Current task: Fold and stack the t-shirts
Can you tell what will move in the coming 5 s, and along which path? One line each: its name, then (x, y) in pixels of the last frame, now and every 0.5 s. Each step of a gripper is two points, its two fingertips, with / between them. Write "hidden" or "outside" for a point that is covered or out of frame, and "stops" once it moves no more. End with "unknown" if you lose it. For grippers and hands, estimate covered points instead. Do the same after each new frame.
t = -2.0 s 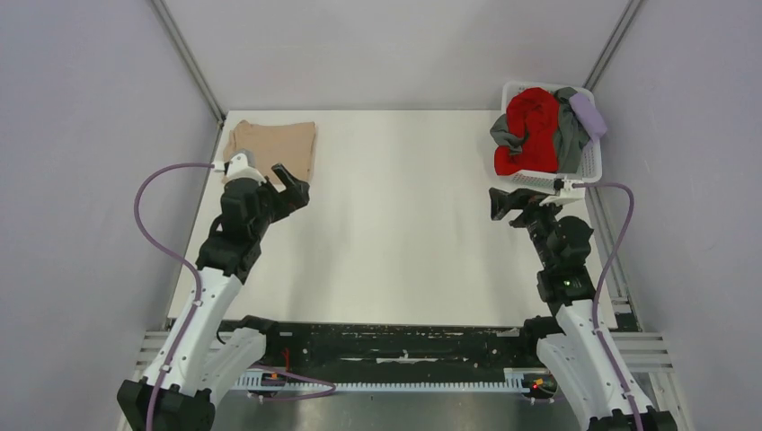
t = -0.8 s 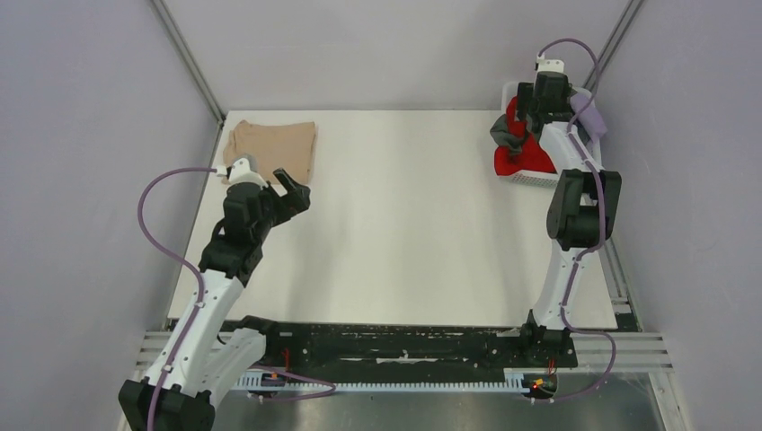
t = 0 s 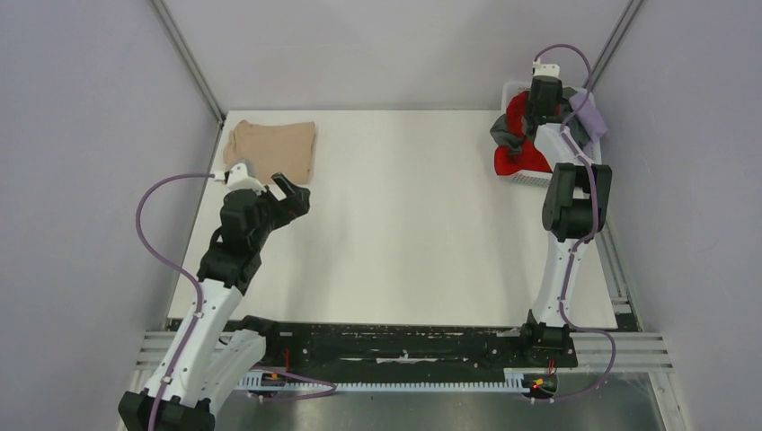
red t-shirt: (530, 133) (537, 114) (480, 104) (407, 104) (372, 157) (384, 225) (385, 227) (385, 227) (385, 227) (376, 223) (374, 223)
robot's left gripper: (278, 203)/(307, 190) (283, 204)/(311, 193) (283, 206)/(311, 194) (283, 206)/(311, 194) (270, 220)/(298, 202) (286, 237)/(313, 218) (302, 243)/(327, 226) (320, 226)/(334, 217) (330, 219)/(330, 219) (325, 208)/(325, 208) (299, 170)/(299, 170)
robot's right gripper: (545, 113)/(545, 113) (586, 43)/(586, 43) outside outside (429, 134)/(439, 129) (453, 183)/(486, 179) (436, 236)/(466, 227) (436, 263)/(464, 251) (429, 267)/(456, 254) (438, 230)/(438, 230) (466, 170)/(466, 170)

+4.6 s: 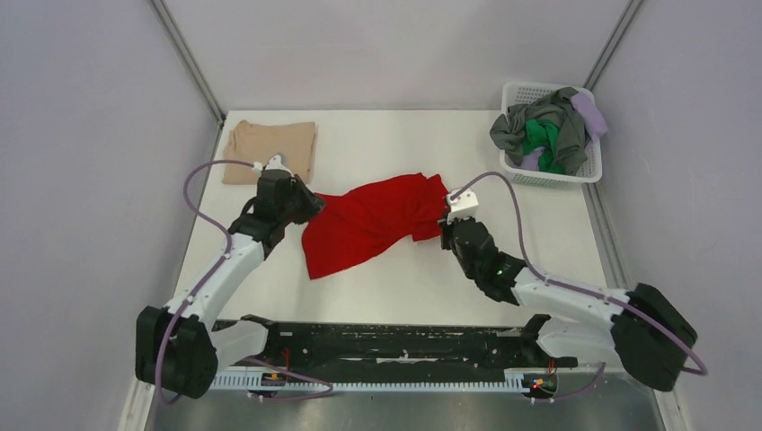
red t-shirt: (370, 220) (375, 224) (380, 227) (381, 228) (377, 227) (379, 227) (384, 224) (394, 216) (404, 210) stops
robot's left gripper: (323, 202)/(323, 202) (290, 168)/(290, 168) (266, 174)/(266, 174) (312, 171)/(316, 169) (326, 167)/(353, 154) (341, 239)/(368, 230) (358, 216)/(384, 205) (389, 186)/(413, 176) (329, 215)/(360, 207) (321, 255)/(349, 246) (336, 248)/(361, 243)
robot's right gripper: (442, 218)/(442, 218) (475, 162)/(475, 162) (514, 146)/(514, 146) (464, 174)/(464, 174) (454, 165)/(489, 163) (415, 200)/(443, 191) (420, 231)/(447, 223) (404, 274)/(428, 258) (419, 262)/(443, 238) (428, 257)/(456, 235) (435, 261)/(463, 240)

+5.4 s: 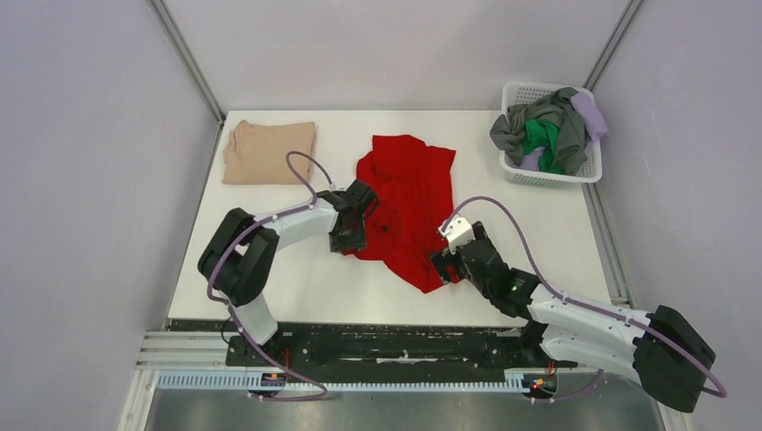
red t-shirt: (406, 210) (400, 210) (397, 210) (396, 208) (398, 205) (401, 202) (382, 177) (418, 207) (422, 228) (396, 243) (386, 244)
robot's left gripper: (343, 251)/(358, 249) (339, 247)/(339, 247) (333, 243)/(333, 243) (333, 241)/(333, 241) (330, 234)/(330, 234) (322, 218)/(322, 218) (297, 120)/(297, 120) (235, 112)/(235, 112) (272, 114)/(272, 114) (319, 170)/(320, 169) (305, 161)/(333, 152)
robot's right gripper: (438, 259)/(466, 239) (430, 278)/(450, 254) (413, 298)/(419, 271) (406, 284)/(406, 282) (435, 227)/(435, 227) (508, 209)/(508, 209) (525, 139)/(525, 139) (627, 129)/(627, 129) (551, 95)/(551, 95) (458, 150)/(458, 150) (431, 127)/(463, 124)

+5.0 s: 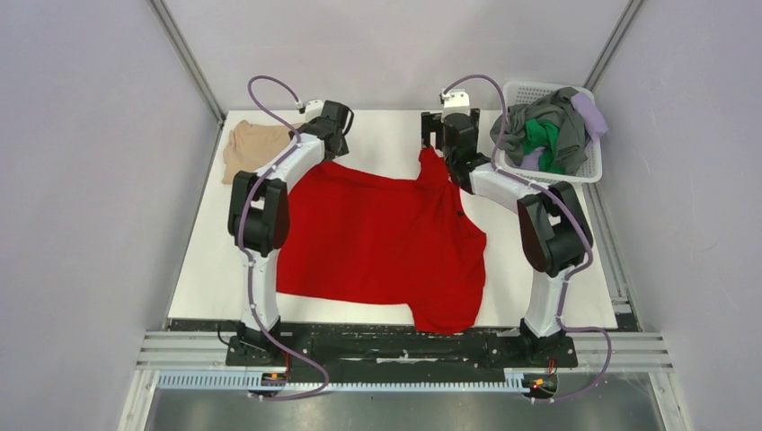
red t-shirt: (386, 244) (383, 244) (382, 243) (401, 254) (403, 256) (402, 256) (403, 254) stops
robot's left gripper: (305, 161)/(333, 152) (321, 181)/(351, 171) (331, 221)/(359, 211) (338, 242)/(364, 230) (337, 225)/(365, 213) (342, 227)/(370, 215) (341, 228)/(368, 217) (341, 227)/(368, 217) (342, 227)/(369, 216) stops
robot's right gripper: (431, 128)/(463, 125) (436, 202)/(466, 198) (439, 224)/(468, 226) (482, 238)/(512, 247) (463, 212)/(492, 215) (432, 218)/(458, 220) (415, 141)/(439, 147) (424, 161)/(452, 161) (422, 188)/(449, 188) (421, 130)/(451, 128) (435, 185)/(464, 184)

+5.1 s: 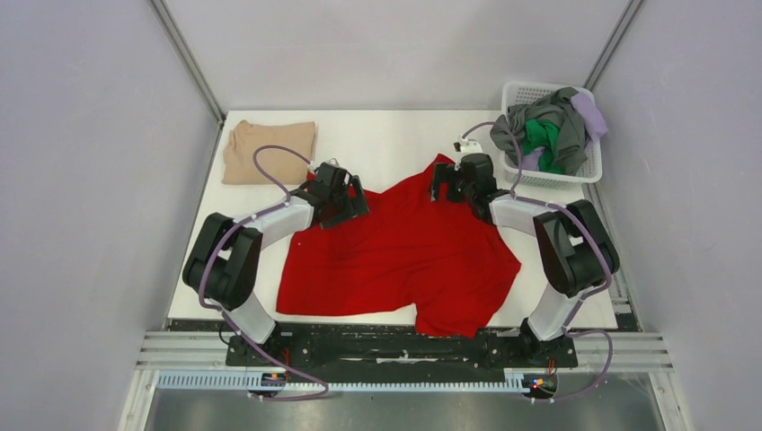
robot's left gripper: (341, 221)/(369, 210) (340, 223)/(368, 213) (327, 211)/(353, 198) (325, 215)/(351, 202) (346, 216)/(374, 208) (358, 229)/(385, 226) (357, 233)/(385, 230) (355, 228)/(384, 225) (354, 227)/(382, 224) (351, 226)/(380, 223) (344, 219)/(373, 215)
robot's right gripper: (430, 189)/(459, 187) (423, 165)/(452, 164) (433, 176)/(462, 177) (450, 201)/(481, 196) (454, 174)/(466, 149) (473, 194)/(475, 189) (475, 177)/(475, 177) (464, 151)/(464, 151) (467, 137)/(467, 137) (451, 139)/(446, 126) (447, 111)/(456, 86)

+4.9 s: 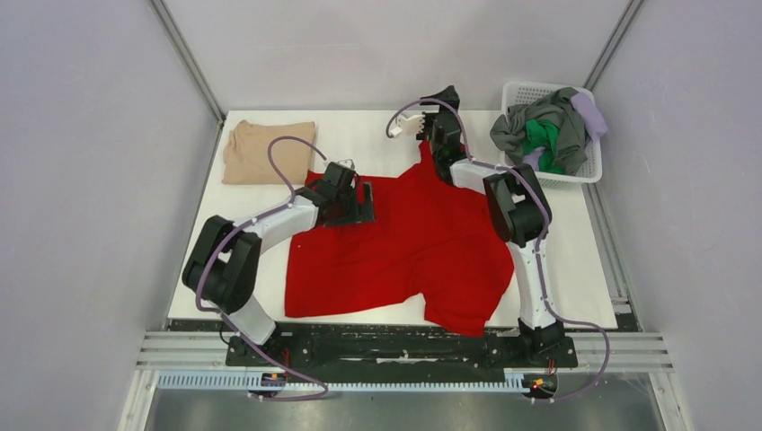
red t-shirt: (406, 242) (408, 239) (407, 238) (408, 233) (408, 223) stops
robot's left gripper: (345, 221)/(374, 218) (337, 206)/(367, 201) (335, 198)/(361, 187) (342, 177)/(367, 166) (343, 155)/(366, 141) (338, 163)/(364, 150) (289, 256)/(318, 238) (275, 279)/(297, 257) (284, 277)/(298, 262) (295, 262)/(295, 262) (293, 263)/(293, 263)
robot's right gripper: (447, 110)/(451, 85) (448, 112)/(480, 95) (442, 207)/(471, 201) (450, 197)/(480, 195) (454, 189)/(484, 189) (450, 185)/(482, 179) (459, 226)/(492, 221) (460, 232)/(493, 227) (464, 234)/(497, 230) (466, 238)/(499, 233) (452, 295)/(476, 279)

